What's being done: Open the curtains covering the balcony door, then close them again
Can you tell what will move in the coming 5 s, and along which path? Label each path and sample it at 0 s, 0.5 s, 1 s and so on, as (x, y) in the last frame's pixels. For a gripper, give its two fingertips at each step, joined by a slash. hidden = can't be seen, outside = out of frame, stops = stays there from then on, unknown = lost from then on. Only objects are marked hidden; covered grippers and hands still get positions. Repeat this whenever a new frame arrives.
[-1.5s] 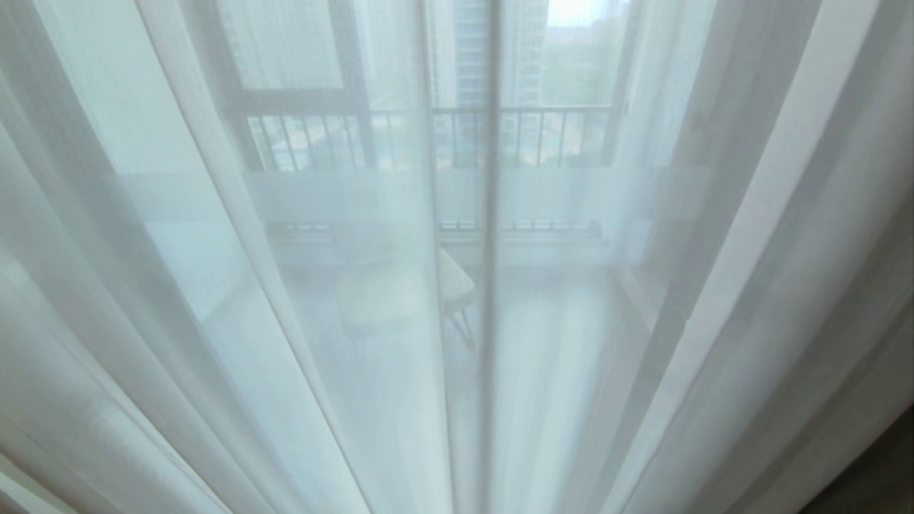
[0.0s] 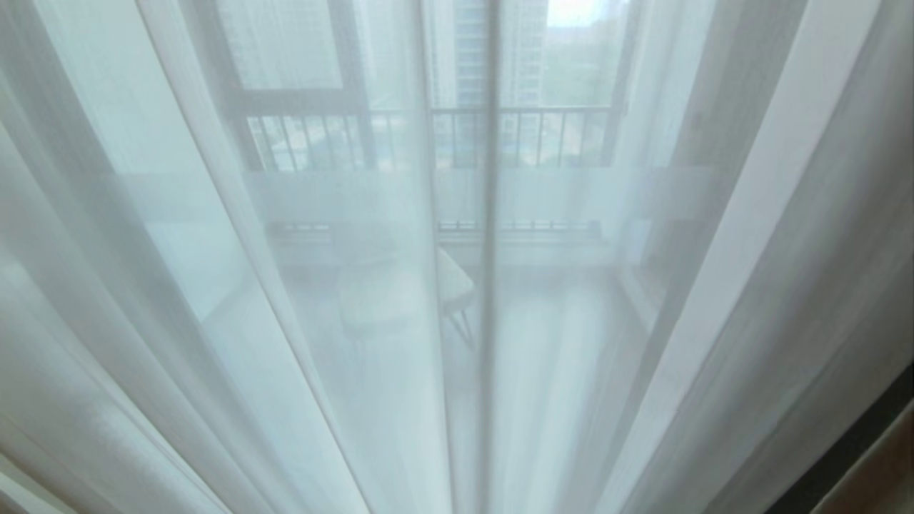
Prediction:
beige curtain panel: (883, 474) (838, 402) (793, 329) (748, 269) (716, 264) (715, 264) (745, 271) (778, 278) (760, 274) (771, 274) (680, 259)
right gripper: outside outside outside (720, 0)/(742, 0) (594, 4)/(615, 2) (590, 21)/(607, 13) (710, 17)/(726, 12) (835, 0)/(852, 0) (807, 0)/(828, 0) (864, 86)/(885, 70) outside

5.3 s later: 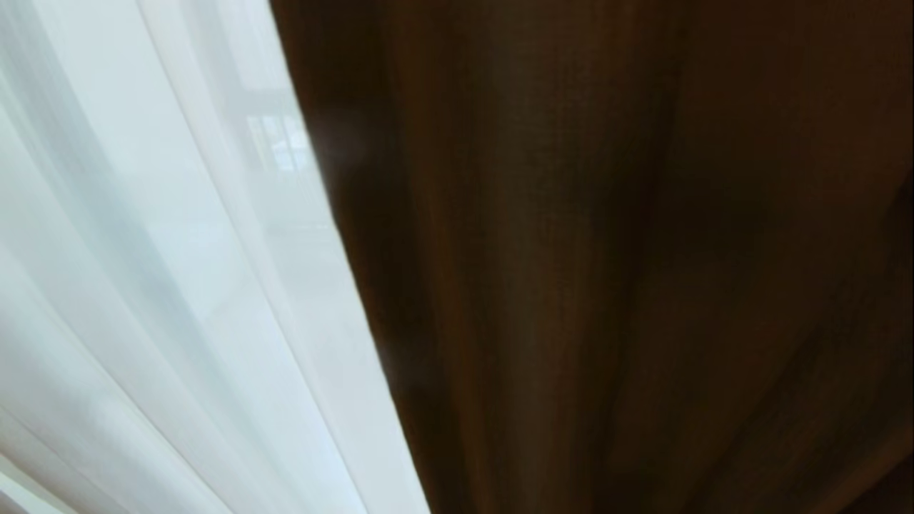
beige curtain panel: (628, 250) (527, 244) (495, 245) (471, 252) (459, 256) stops

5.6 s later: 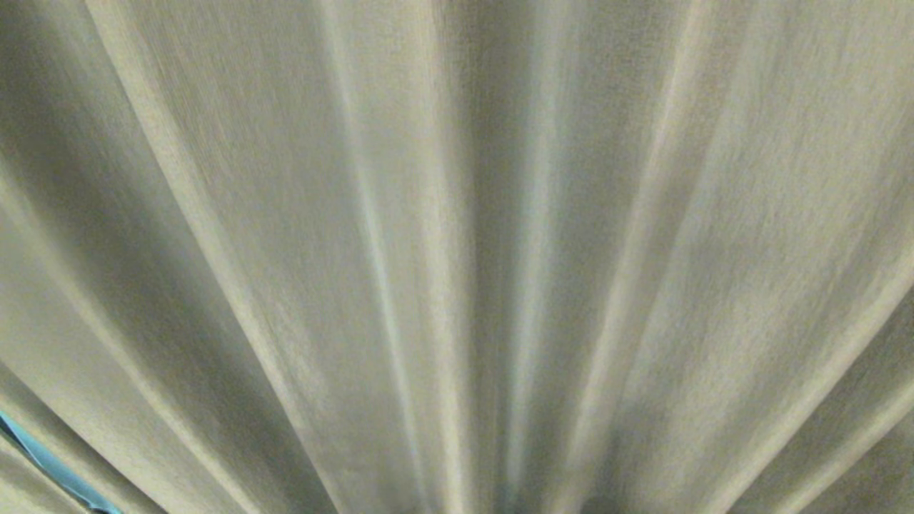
beige curtain panel: (463, 254) (463, 254) (468, 254) (476, 251) (498, 246) (520, 240) (574, 243) (638, 249) (698, 258) (719, 260) (720, 260)
beige curtain panel: (29, 487) (28, 487) (40, 472) (53, 458) (72, 413) (92, 367) (126, 297) (185, 273) (240, 259) (260, 256) (261, 256)

